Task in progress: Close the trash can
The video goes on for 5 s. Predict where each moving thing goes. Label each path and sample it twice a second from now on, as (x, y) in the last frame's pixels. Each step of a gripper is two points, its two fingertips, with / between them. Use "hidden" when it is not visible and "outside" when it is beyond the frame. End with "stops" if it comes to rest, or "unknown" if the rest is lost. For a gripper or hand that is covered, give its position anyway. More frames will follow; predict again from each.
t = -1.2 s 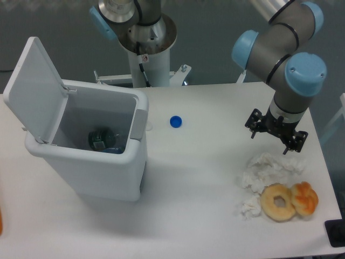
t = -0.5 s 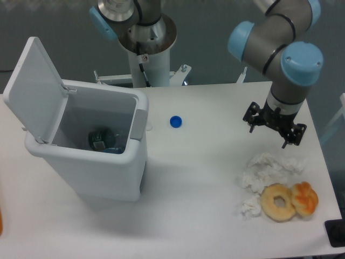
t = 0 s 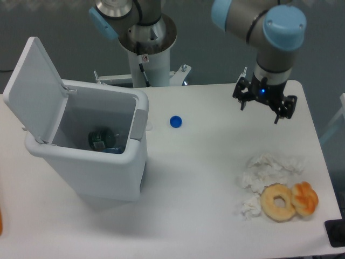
white trash can lid: (36, 91) (36, 91) (36, 91) (36, 91) (36, 91) (36, 91) (36, 91) (36, 91) (36, 91) (38, 91) (47, 94)
gripper: (275, 120)/(244, 108) (247, 91)/(211, 84) (187, 62)/(147, 55) (134, 47)/(90, 35) (87, 45)/(43, 26) (60, 41)/(16, 20) (50, 52)/(8, 30) (54, 62)/(13, 41) (59, 60)/(16, 41) (65, 65)/(22, 47) (90, 77)/(47, 63)

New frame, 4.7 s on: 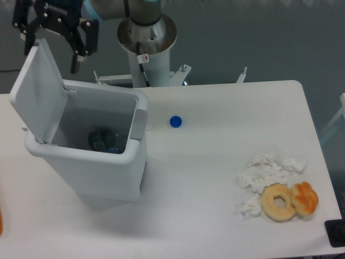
white trash can lid: (39, 92) (54, 97) (66, 101) (75, 107) (81, 113) (84, 116) (85, 118) stops
gripper: (71, 71)/(28, 53) (104, 78)/(61, 66) (126, 85)/(82, 75) (138, 102)/(95, 93) (153, 112)/(111, 104) (156, 124)/(116, 116) (157, 128)/(117, 120) (161, 128)/(122, 121) (162, 131)/(124, 124) stops

